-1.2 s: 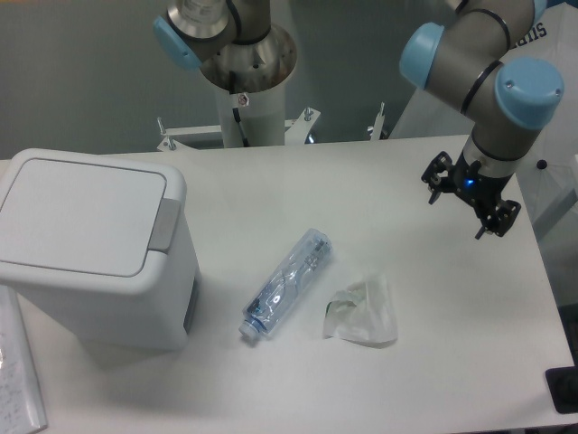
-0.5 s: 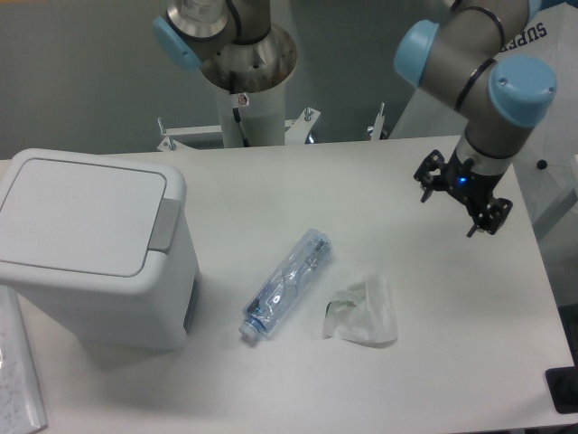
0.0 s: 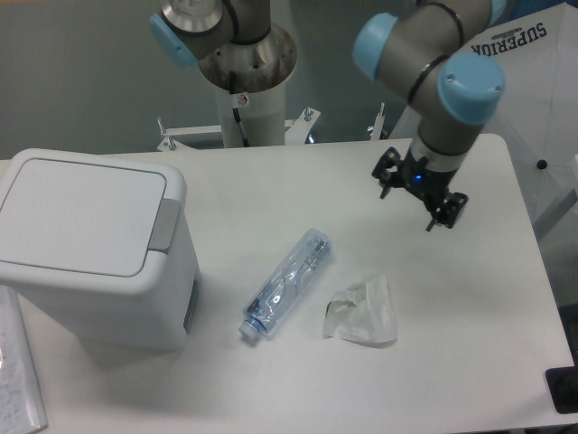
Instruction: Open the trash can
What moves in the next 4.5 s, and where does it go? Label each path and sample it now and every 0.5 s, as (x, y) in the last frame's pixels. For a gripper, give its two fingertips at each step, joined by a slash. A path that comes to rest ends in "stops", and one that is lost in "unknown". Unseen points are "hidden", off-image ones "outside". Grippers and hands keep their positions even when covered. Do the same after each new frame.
white trash can lid: (80, 217) (80, 217) (80, 217) (80, 217) (80, 217) (69, 211) (34, 192) (10, 180) stops
gripper: (430, 227)/(386, 199) (383, 233)/(333, 211) (336, 250)/(278, 229) (267, 260)/(206, 233) (236, 249)/(176, 218) (235, 261)/(176, 229) (234, 266)/(176, 235) (236, 263)/(174, 230) (296, 282)/(235, 251) (407, 300)/(347, 280)

